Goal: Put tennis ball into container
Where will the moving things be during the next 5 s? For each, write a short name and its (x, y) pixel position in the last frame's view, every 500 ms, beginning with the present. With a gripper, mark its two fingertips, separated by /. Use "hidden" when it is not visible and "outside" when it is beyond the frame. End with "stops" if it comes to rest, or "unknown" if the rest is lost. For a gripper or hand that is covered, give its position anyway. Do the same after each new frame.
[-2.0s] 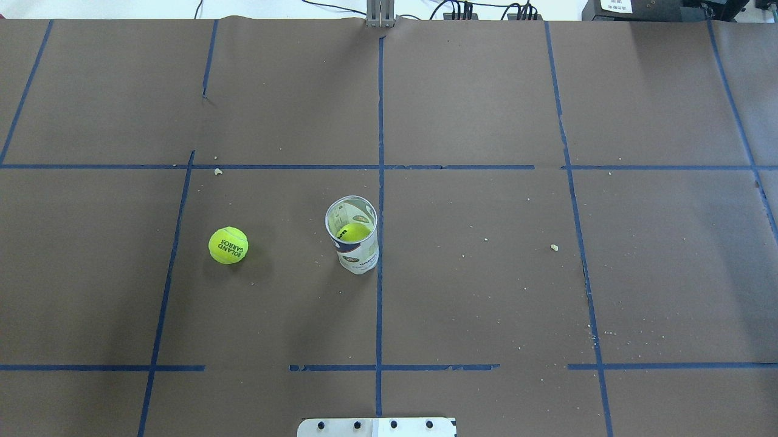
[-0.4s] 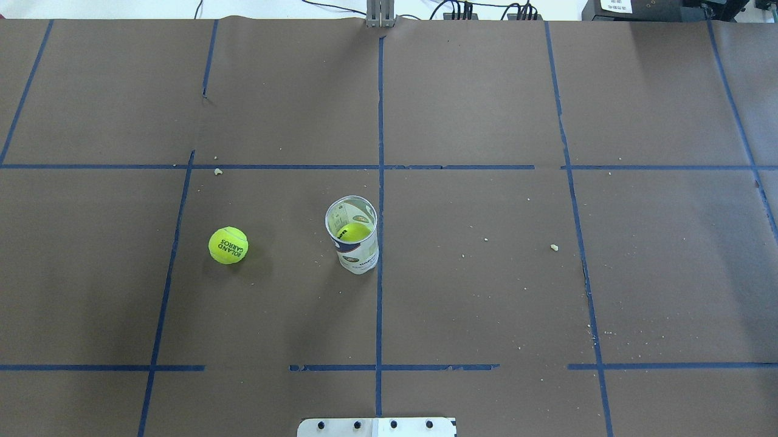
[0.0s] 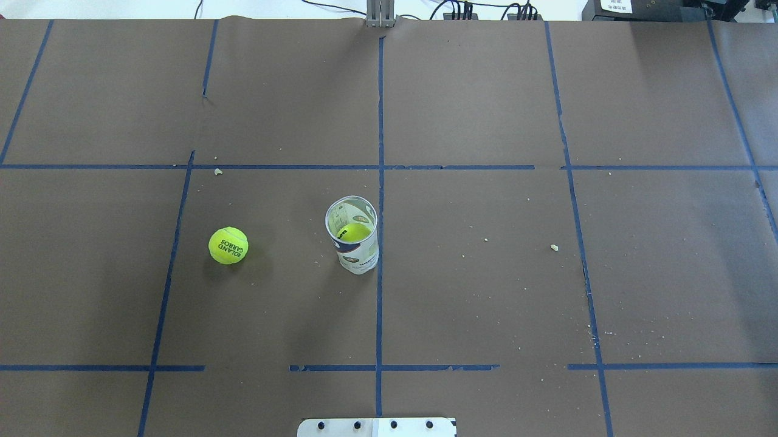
yellow tennis ball: (229, 245) (229, 245) (229, 245) (229, 245) (229, 245) (229, 245) (229, 245) (227, 239) (222, 221) (263, 205) (330, 184)
black robot gripper: outside (44, 158)/(0, 158) (113, 168)/(63, 170) (198, 196)/(147, 200) (219, 210)/(168, 216) (246, 235)/(197, 242) (247, 240)/(204, 246) (245, 236)/(206, 241) (240, 217)/(201, 224) (283, 200)/(241, 210) (353, 177)/(306, 190)

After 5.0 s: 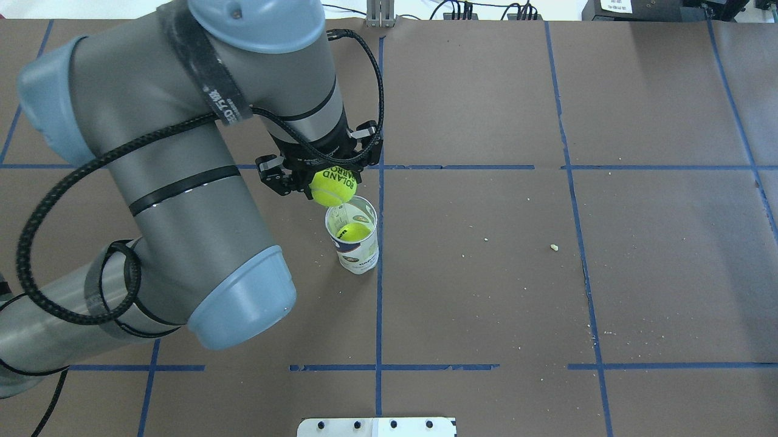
yellow tennis ball: (333, 183) (342, 202) (349, 216) (351, 220) stops
black robot gripper: (356, 176)/(309, 189) (366, 187)/(315, 202) (355, 186)/(301, 200) (303, 162)/(245, 171) (250, 138)/(188, 141) (93, 117)/(44, 109) (34, 114)/(0, 107) outside outside outside outside

